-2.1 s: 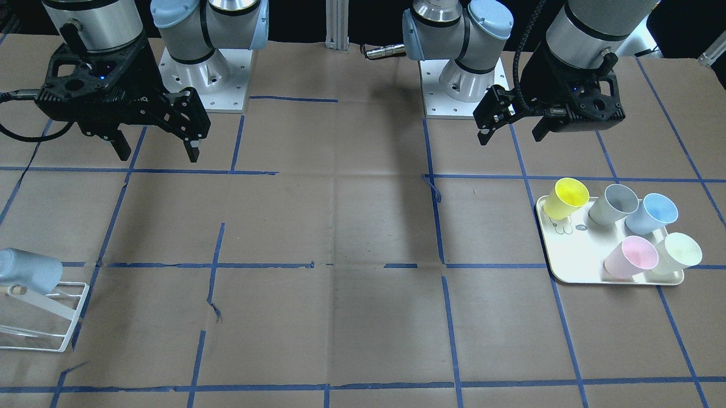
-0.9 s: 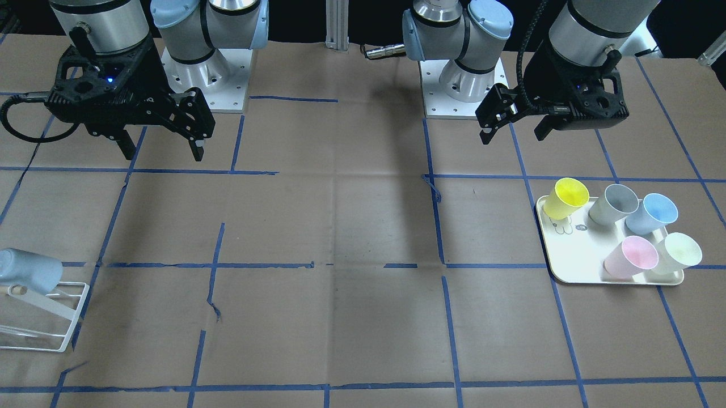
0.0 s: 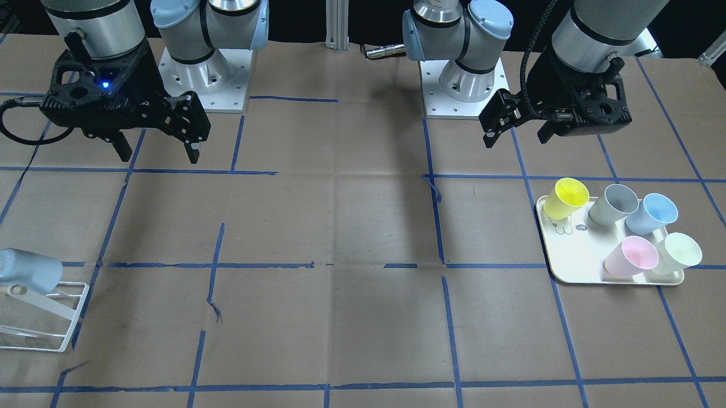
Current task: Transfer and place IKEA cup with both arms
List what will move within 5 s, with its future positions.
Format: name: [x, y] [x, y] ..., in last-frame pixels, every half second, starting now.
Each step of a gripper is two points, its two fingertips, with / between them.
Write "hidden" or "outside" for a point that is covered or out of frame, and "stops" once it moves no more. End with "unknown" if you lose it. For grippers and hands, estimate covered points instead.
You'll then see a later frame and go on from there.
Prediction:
robot's left gripper: [537, 140]/[488, 144] [528, 135]/[477, 138] [504, 125]/[454, 125] [509, 121]/[456, 117] [516, 122]/[462, 117] stops
robot's right gripper: [192, 159]/[131, 157] [150, 169]/[90, 163] [67, 174]/[1, 173] outside [21, 208]/outside [24, 251]/outside [42, 265]/outside [47, 267]/outside [47, 265]/outside [44, 264]/outside [54, 261]/[3, 264]

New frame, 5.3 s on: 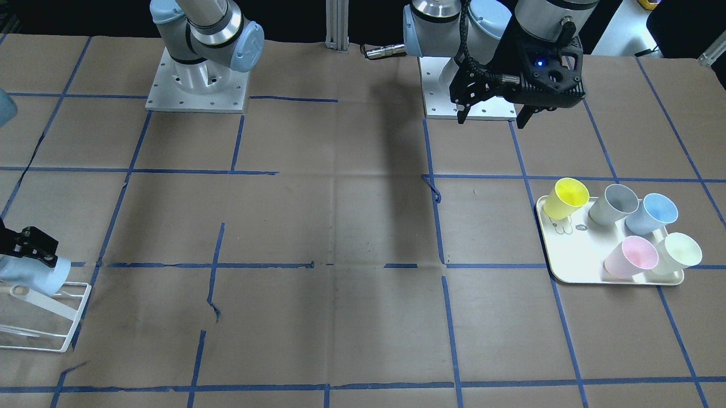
light blue cup: [37, 272] [37, 271] [36, 272] [35, 273] [32, 256] [26, 219] [21, 183] [92, 152] [204, 123] [316, 95] [355, 87]
robot's left gripper: [516, 125]/[462, 120] [521, 127]/[467, 123] [525, 126]/[470, 123] [523, 126]/[470, 123] [522, 127]/[469, 123] [523, 128]/[469, 124] [522, 130]/[469, 124] [520, 134]/[469, 121] [488, 122]/[451, 95] [460, 103]/[443, 63] [446, 109]/[438, 64]
robot's right gripper: [54, 261]/[3, 264] [51, 261]/outside [49, 260]/[1, 264] [47, 264]/[8, 267] [35, 260]/outside [17, 233]/outside [6, 174]/outside [91, 114]/[52, 128] [204, 82]/[183, 108] [307, 73]/[299, 100] [359, 68]/[356, 92]

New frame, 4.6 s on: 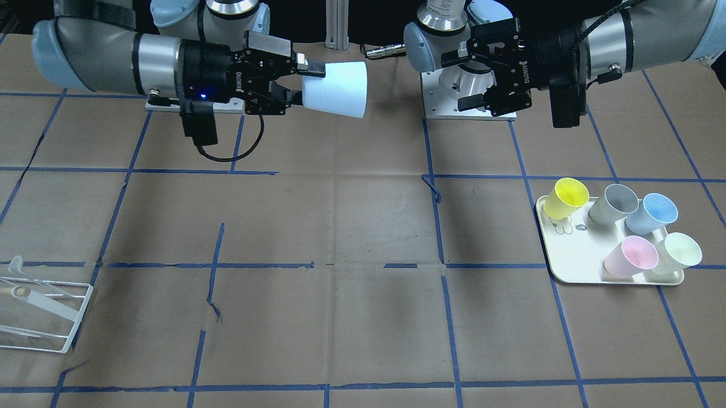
light blue cup: [336, 90] [359, 87] [377, 85] [377, 84] [378, 84] [378, 85] [378, 85] [379, 85] [402, 105] [439, 139] [488, 171]
robot's left gripper: [456, 104]/[441, 63] [444, 108]/[437, 63] [419, 97]/[410, 49] [406, 91]/[398, 51] [392, 82]/[385, 51] [387, 77]/[382, 54] [384, 65]/[384, 63] [384, 65]/[384, 63] [390, 69]/[390, 68] [429, 120]/[428, 119] [493, 174]/[492, 174]
robot's right gripper: [322, 71]/[315, 97] [361, 68]/[358, 92] [363, 70]/[361, 94] [363, 69]/[361, 94] [364, 69]/[362, 94] [364, 69]/[362, 93] [364, 69]/[362, 93] [358, 66]/[357, 97] [346, 70]/[346, 104] [308, 82]/[299, 115] [282, 109]/[247, 133]

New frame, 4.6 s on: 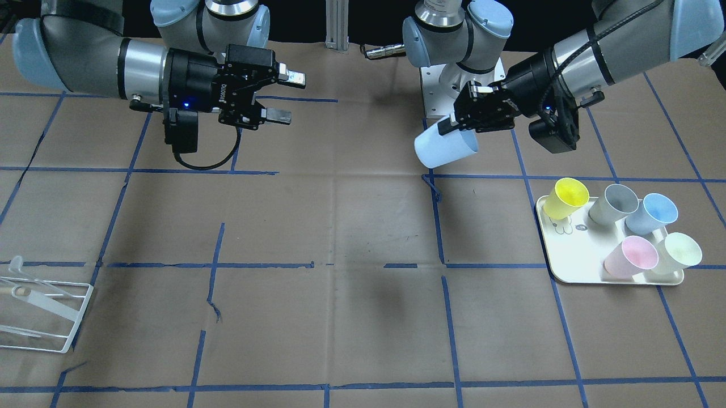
light blue cup: [446, 145] [496, 177] [547, 208] [588, 235] [585, 240] stops
robot's left gripper: [442, 131]/[440, 131] [501, 181]/[500, 181] [540, 219]/[538, 219] [564, 237]/[562, 237] [564, 241]/[563, 241] [567, 241]/[566, 241] [568, 241]/[562, 242] [587, 237]/[552, 238] [588, 211]/[541, 210] [547, 174]/[492, 171] [525, 165]/[469, 159]
robot's right gripper: [304, 85]/[290, 117] [277, 114]/[237, 135] [239, 137]/[183, 143] [211, 152]/[155, 148] [204, 154]/[149, 146] [199, 150]/[143, 142] [202, 150]/[146, 142] stops

